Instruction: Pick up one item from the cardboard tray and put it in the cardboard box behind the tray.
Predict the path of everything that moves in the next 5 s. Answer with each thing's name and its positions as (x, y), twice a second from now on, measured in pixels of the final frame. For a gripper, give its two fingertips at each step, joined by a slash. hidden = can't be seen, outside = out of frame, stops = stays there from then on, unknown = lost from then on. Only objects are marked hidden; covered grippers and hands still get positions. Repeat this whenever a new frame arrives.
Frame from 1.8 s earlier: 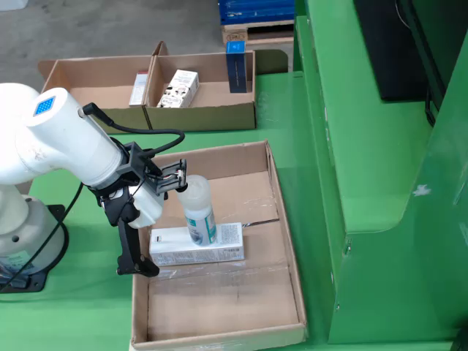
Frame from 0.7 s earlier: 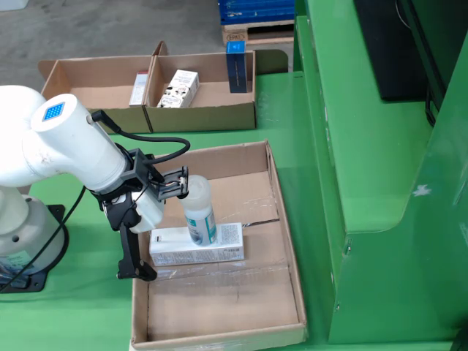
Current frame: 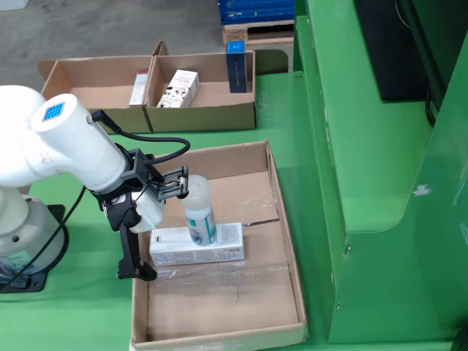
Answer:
robot's right gripper: (162, 206)/(155, 273) (162, 206)/(155, 273) (162, 206)/(155, 273) (162, 204)/(156, 270) (165, 191)/(164, 254) (169, 181)/(169, 242) (170, 180)/(170, 241) (176, 178)/(179, 238) (179, 175)/(183, 235) (182, 189)/(186, 249) (184, 192)/(188, 252)

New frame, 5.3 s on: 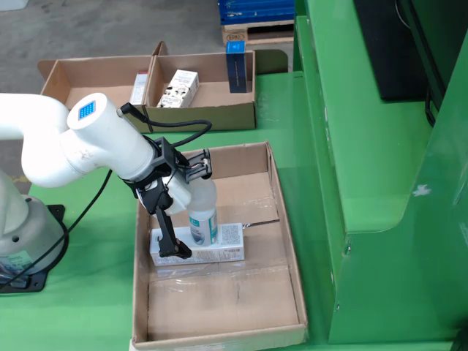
robot's right gripper: (184, 192)/(188, 252) (184, 192)/(188, 251) (182, 181)/(185, 242) (181, 174)/(184, 235) (181, 174)/(184, 235) (194, 176)/(198, 236) (204, 174)/(210, 233) stops

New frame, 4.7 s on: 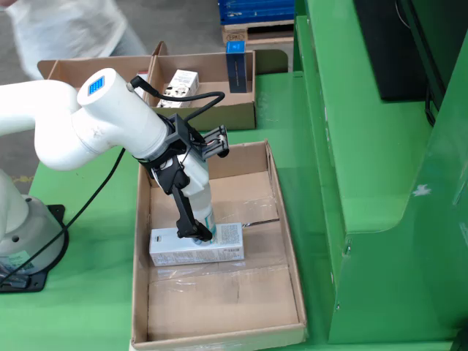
robot's right gripper: (204, 174)/(210, 233) (204, 174)/(210, 233) (204, 174)/(210, 233) (204, 174)/(210, 233) (197, 180)/(200, 240) (197, 180)/(200, 240) (197, 180)/(200, 240) (202, 192)/(205, 235) (206, 202)/(208, 226) stops

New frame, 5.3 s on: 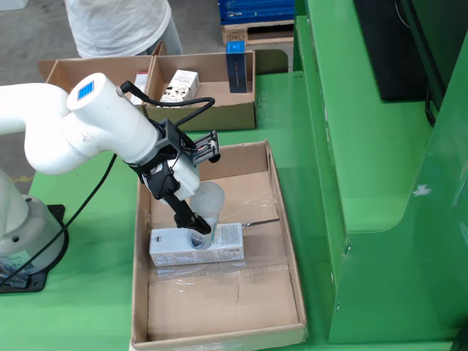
white bottle with teal label: (205, 214) (204, 209) (198, 189) (199, 169) (200, 155) (201, 135) (183, 110) (164, 90) (150, 82) (161, 57) (194, 8)
robot's right gripper: (206, 202)/(208, 226) (206, 199)/(208, 223) (201, 174)/(203, 198) (201, 153)/(203, 177) (203, 140)/(208, 163) (199, 117)/(210, 134) (178, 100)/(194, 112) (153, 80)/(172, 87) (140, 74)/(161, 77) (139, 74)/(159, 75) outside

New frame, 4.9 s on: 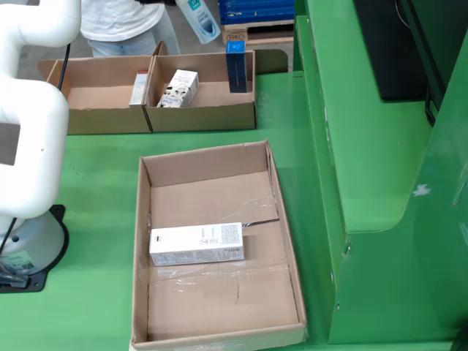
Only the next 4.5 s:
white bottle with teal label: (193, 6) (199, 18) (209, 39) (217, 66) (220, 82) (219, 86) (221, 85) (223, 87) (217, 94) (217, 94)
robot's right gripper: (177, 13)/(193, 6) (187, 14)/(201, 9) (197, 36)/(210, 31) (205, 61)/(219, 57) (211, 82)/(225, 78) (211, 82)/(225, 78) (204, 82)/(227, 75) (195, 81)/(227, 71) stops

